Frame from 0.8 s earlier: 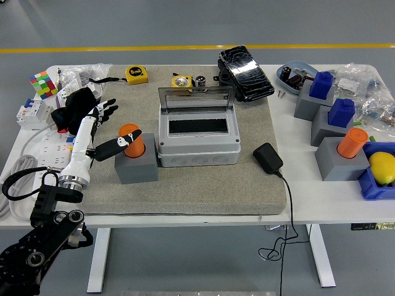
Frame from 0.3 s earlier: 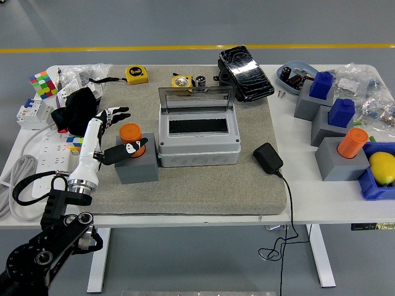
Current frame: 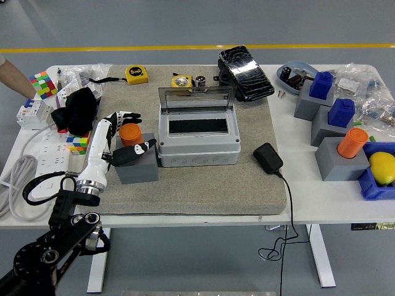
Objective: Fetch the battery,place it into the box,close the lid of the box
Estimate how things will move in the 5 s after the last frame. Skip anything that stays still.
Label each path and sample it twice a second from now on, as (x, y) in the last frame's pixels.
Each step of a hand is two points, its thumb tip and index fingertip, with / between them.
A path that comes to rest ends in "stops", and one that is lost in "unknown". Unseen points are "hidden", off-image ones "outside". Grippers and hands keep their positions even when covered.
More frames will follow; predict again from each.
orange cylindrical battery: (132, 141) (132, 141) (131, 140) (141, 126) (175, 116) (200, 119) (204, 121) (203, 124) (204, 126) stops
robot hand: (156, 141)/(140, 115) (159, 136)/(144, 120) (161, 130)/(147, 125) (173, 118)/(157, 120) (202, 125)/(191, 118) (221, 135)/(218, 122) (224, 136)/(228, 118) (228, 134)/(237, 109) (236, 121)/(240, 88) (235, 101)/(226, 65) (226, 121)/(216, 88)
human hand on the left: outside outside (31, 48)/(31, 55) (85, 41)/(83, 47) (116, 28)/(114, 34) (126, 28)/(125, 33) (124, 31)/(123, 36) (123, 33)/(122, 38) (124, 34)/(123, 39) stops
human hand on the right: outside outside outside (198, 27)/(207, 40) (218, 81)/(236, 98) (220, 99)/(237, 115) (221, 99)/(237, 117) (222, 100)/(237, 118) (221, 100)/(237, 118) (220, 101)/(237, 119) (220, 102)/(239, 122)

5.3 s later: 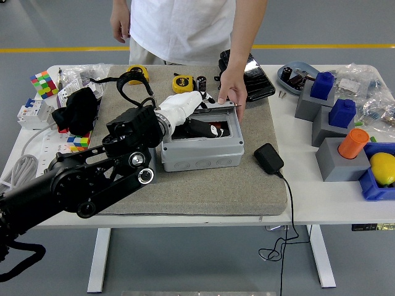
tinted transparent box lid: (200, 112) (198, 123) stops
robot hand: (222, 133)/(214, 102) (226, 130)/(210, 104) (188, 74)/(172, 55) (89, 47)/(83, 41) (41, 44)/(39, 40) (28, 35)/(25, 30) (19, 31)/(17, 27) (19, 29)/(16, 24) (25, 35)/(21, 30) (37, 41)/(33, 37) (42, 43)/(36, 39)
human hand on the right: (220, 103)/(239, 121) (219, 97)/(235, 116) (215, 75)/(222, 88) outside outside outside outside outside outside outside outside

